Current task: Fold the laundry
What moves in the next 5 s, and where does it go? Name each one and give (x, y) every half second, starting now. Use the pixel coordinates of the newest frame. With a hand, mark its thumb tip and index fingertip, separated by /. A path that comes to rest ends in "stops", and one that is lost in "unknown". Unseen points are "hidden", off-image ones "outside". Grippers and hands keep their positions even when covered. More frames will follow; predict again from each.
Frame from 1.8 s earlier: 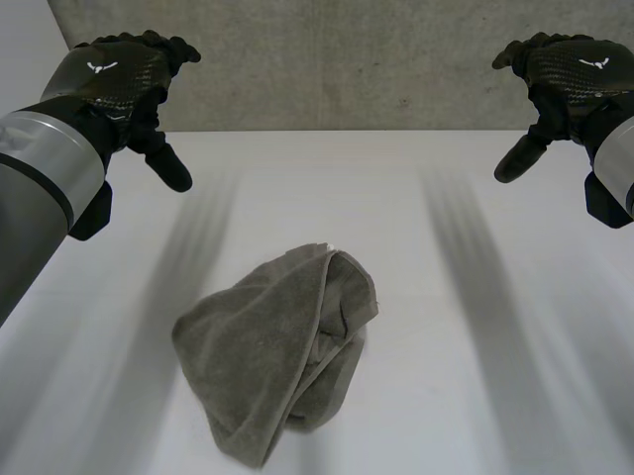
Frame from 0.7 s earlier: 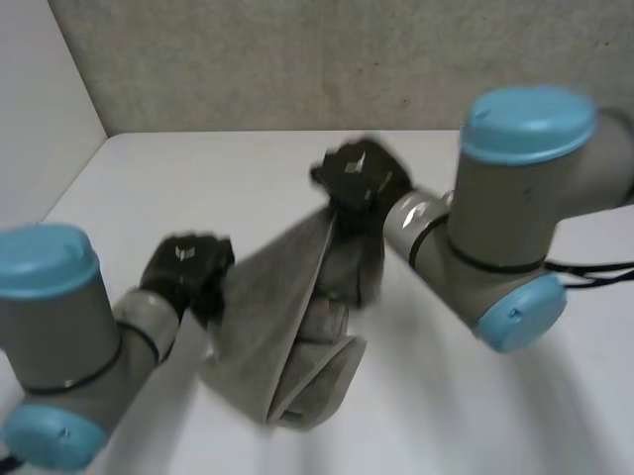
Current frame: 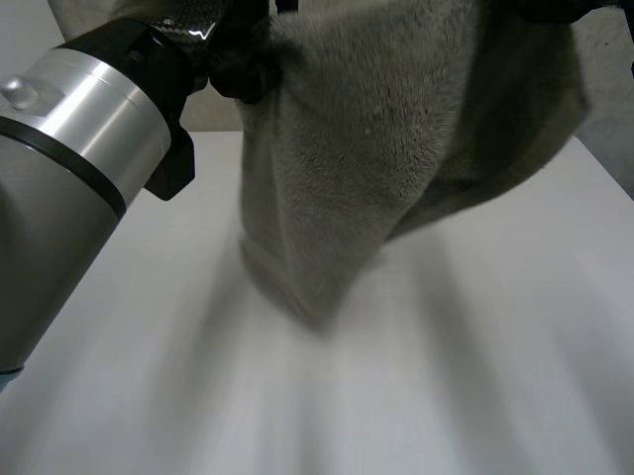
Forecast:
gray towel: (381, 134) (322, 297) (332, 302) (332, 304) (332, 306) (337, 307) (347, 237) (349, 245) stops
left robot hand: (260, 91)/(277, 65) (302, 203)/(317, 175) (251, 238)/(282, 142) (248, 406)/(283, 299) (275, 398)/(298, 292) (277, 393)/(290, 305) (224, 165)/(233, 134) (217, 242)/(233, 208) (206, 304)/(236, 243) (196, 299)/(227, 220) (186, 290)/(208, 225)
right robot hand: outside (433, 210)/(406, 171) (466, 227)/(440, 188) (472, 234)/(448, 198) (466, 247)/(440, 209) (464, 254)/(438, 216) (478, 129)/(461, 89) (469, 250)/(443, 214) (462, 346)/(429, 313) (477, 338)/(443, 297) (491, 329)/(457, 282)

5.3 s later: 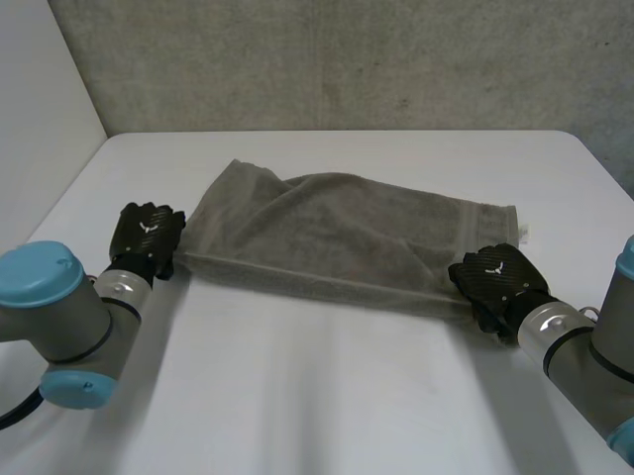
gray towel: (350, 247) (349, 249) (349, 255) (349, 256) (349, 258) (349, 257) (346, 253) (339, 243) (347, 284) (345, 266) (342, 264)
left robot hand: (167, 275)/(179, 236) (155, 276)/(166, 236) (139, 263)/(149, 228) (136, 258)/(146, 225) (135, 261)/(145, 226) (135, 261)/(145, 227) (122, 265)/(134, 230) (91, 274)/(109, 238) (102, 305)/(134, 259) (157, 249)/(174, 217) (176, 237)/(192, 191)
right robot hand: (489, 329)/(457, 280) (506, 327)/(478, 293) (489, 339)/(459, 311) (484, 349)/(456, 320) (484, 359)/(456, 323) (493, 351)/(464, 318) (520, 335)/(489, 295) (584, 283)/(549, 241) (597, 295)/(556, 258) (526, 238)/(498, 207) (516, 232)/(491, 185)

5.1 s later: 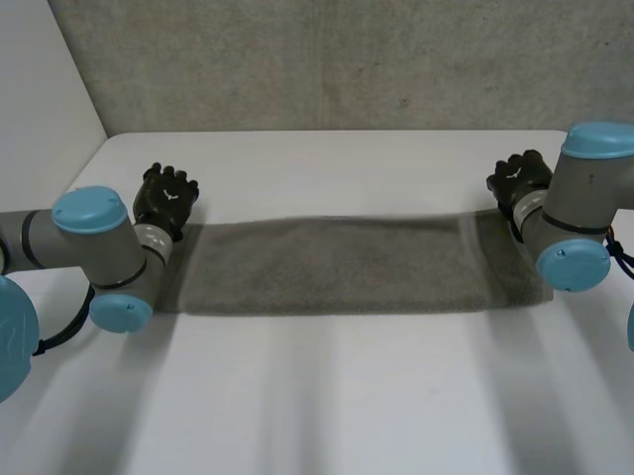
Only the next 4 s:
gray towel: (342, 265) (340, 266) (338, 266) (337, 266) (404, 273) (366, 275) (348, 277) (334, 276) (312, 272)
left robot hand: (177, 237)/(194, 187) (175, 257)/(190, 191) (173, 277)/(186, 194) (172, 293)/(183, 196) (172, 292)/(183, 194) (171, 292)/(182, 195) (204, 278)/(219, 180) (226, 268)/(243, 168) (219, 266)/(235, 165)
right robot hand: (517, 234)/(492, 183) (525, 260)/(503, 211) (533, 286)/(514, 239) (537, 305)/(521, 261) (614, 275)/(609, 222) (372, 272)/(348, 233) (389, 304)/(361, 254) (391, 330)/(363, 279) (272, 334)/(244, 302)

